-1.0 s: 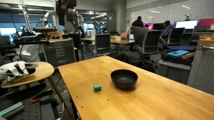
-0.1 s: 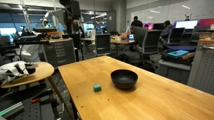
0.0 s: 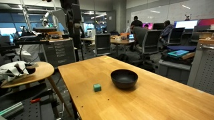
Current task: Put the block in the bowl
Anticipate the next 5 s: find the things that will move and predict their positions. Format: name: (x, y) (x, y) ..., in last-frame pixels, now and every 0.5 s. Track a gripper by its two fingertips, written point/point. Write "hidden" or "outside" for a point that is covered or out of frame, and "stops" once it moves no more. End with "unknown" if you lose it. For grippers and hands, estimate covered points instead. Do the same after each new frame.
green block: (97, 88) (97, 88) (97, 88) (97, 88) (97, 88) (97, 88) (97, 88) (98, 86) (99, 79) (105, 68) (113, 63)
gripper: (77, 34)/(72, 36) (83, 52)/(80, 50) (90, 65)/(87, 60) (93, 77)/(90, 71) (95, 85)/(92, 78) (97, 89)/(93, 82) (98, 92)/(95, 88) (99, 90)/(97, 87) (99, 83)/(97, 80) (106, 70)/(103, 68) (118, 63)/(114, 62)

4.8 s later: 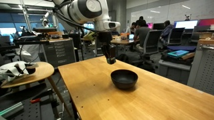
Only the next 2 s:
green block: (111, 61) (116, 65) (121, 70) (125, 75) (124, 80)
gripper: (113, 64)/(109, 62) (124, 66)/(120, 65) (128, 75)/(124, 72) (128, 78)/(123, 75) (126, 80)/(120, 77)

